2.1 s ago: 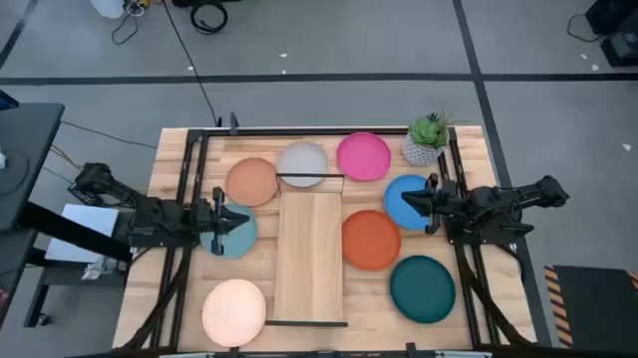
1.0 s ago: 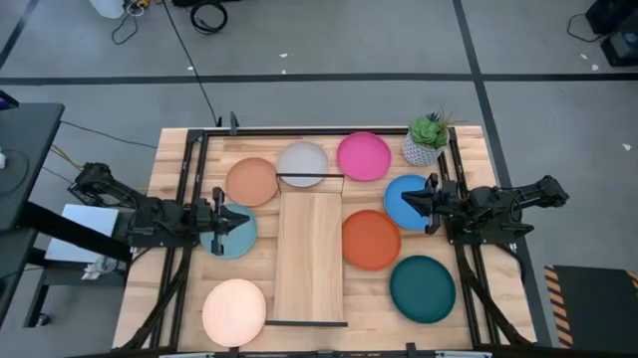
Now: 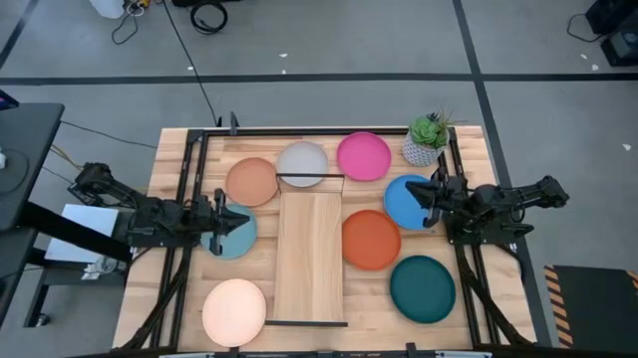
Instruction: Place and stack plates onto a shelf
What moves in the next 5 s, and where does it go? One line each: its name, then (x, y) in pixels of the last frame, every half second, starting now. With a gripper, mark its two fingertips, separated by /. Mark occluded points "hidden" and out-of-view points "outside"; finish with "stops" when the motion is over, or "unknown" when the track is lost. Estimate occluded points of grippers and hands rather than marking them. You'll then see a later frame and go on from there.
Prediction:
bright blue plate: (412, 202) (412, 202) (412, 202) (413, 202) (415, 203) (414, 192) (396, 193) (364, 211) (325, 227) (311, 222) (309, 214)
robot's left gripper: (249, 218)/(249, 219) (242, 223)/(241, 224) (232, 214)/(232, 216) stops
robot's right gripper: (406, 184)/(406, 182) (413, 169)/(414, 167) (391, 182)/(392, 181) (382, 194)/(385, 190) (379, 201)/(386, 193) (383, 202)/(386, 199) (380, 199)/(380, 199) (369, 240)/(369, 239) (343, 255)/(342, 255) (328, 244)/(327, 243) (327, 239)/(325, 234)

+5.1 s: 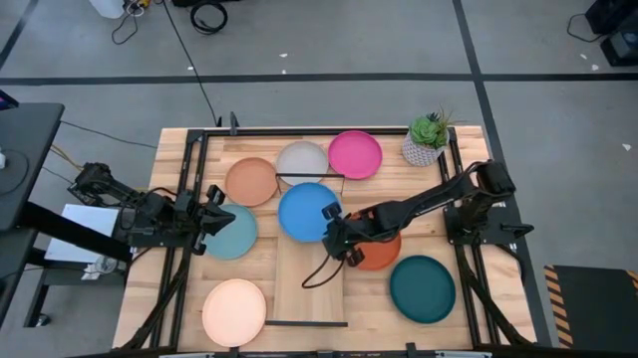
red-orange plate: (371, 240) (371, 240) (371, 240) (371, 240) (371, 240) (376, 231) (375, 222) (343, 220) (314, 220) (310, 214) (307, 210)
robot's right gripper: (328, 241)/(325, 235) (357, 257)/(355, 246) (367, 275)/(365, 263) (371, 273)/(370, 264) (373, 275)/(373, 271) (378, 263)/(378, 263) (385, 252)/(384, 251) (357, 256)/(356, 255) (334, 241)/(333, 240) (328, 232)/(328, 232) (327, 235)/(325, 231)

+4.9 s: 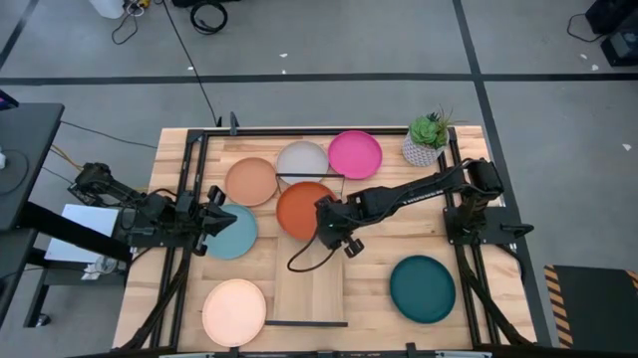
dark teal plate: (422, 289) (422, 289) (422, 289) (422, 289) (422, 289) (422, 289) (419, 285) (406, 261) (384, 240) (343, 232) (314, 214)
robot's right gripper: (328, 236)/(326, 232) (341, 228)/(339, 222) (372, 250)/(371, 244) (398, 272)/(396, 266) (398, 279)/(397, 271) (389, 296)/(394, 290) (389, 296)/(395, 289) (394, 289)/(394, 289) (394, 270)/(394, 270) (373, 250)/(373, 250) (347, 228)/(346, 227)

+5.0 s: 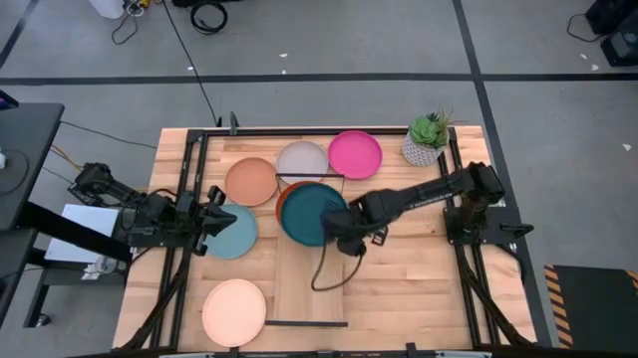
magenta plate: (355, 154) (355, 154) (355, 154) (355, 154) (355, 154) (355, 154) (355, 154) (355, 154) (357, 142) (361, 126) (355, 132)
robot's right gripper: (347, 228)/(346, 227) (334, 224)/(334, 223) (334, 223)/(330, 220) (353, 220)/(347, 212) (365, 212)/(362, 205) (359, 203)/(358, 198) (360, 176)/(360, 171) (362, 183)/(361, 178) (364, 176)/(364, 175) (364, 157)/(364, 157) (358, 158)/(358, 158)

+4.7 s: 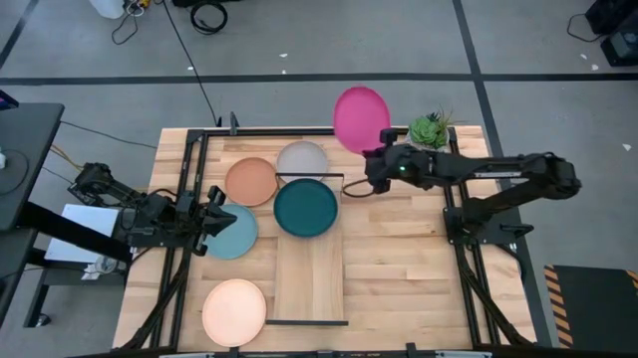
magenta plate: (362, 120) (350, 139) (336, 161) (317, 193) (305, 209) stops
robot's left gripper: (236, 217)/(236, 219) (236, 217)/(236, 219) (236, 217)/(236, 219) (236, 218)/(236, 219) (236, 218)/(236, 219) (236, 217)/(236, 219) (236, 218)/(236, 219) (236, 218)/(236, 219) (234, 214)/(233, 216) (229, 174)/(229, 175) (251, 187)/(251, 188)
robot's right gripper: (363, 153)/(363, 153) (356, 164)/(356, 164) (349, 193)/(349, 193) (333, 224)/(333, 224) (328, 230)/(327, 229) (329, 232)/(327, 228) (329, 217)/(328, 209) (348, 230)/(348, 224) (362, 233)/(363, 228) (373, 224)/(374, 219) (373, 225)/(374, 220)

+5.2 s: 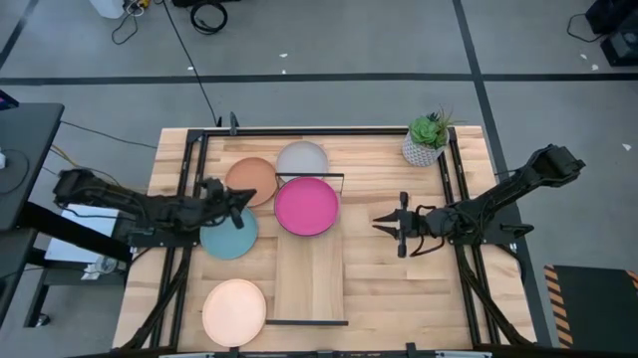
light terracotta plate: (251, 182) (251, 182) (251, 182) (251, 182) (247, 185) (242, 170) (279, 174) (312, 246) (313, 274) (312, 279) (307, 276)
robot's left gripper: (257, 192)/(257, 192) (257, 199)/(260, 202) (261, 200)/(265, 206) (258, 203)/(261, 208) (258, 205)/(258, 205) (254, 190)/(254, 191) (280, 207)/(280, 208) (303, 277)/(303, 278) (304, 301)/(304, 302) (304, 307)/(304, 309) (287, 288)/(287, 296)

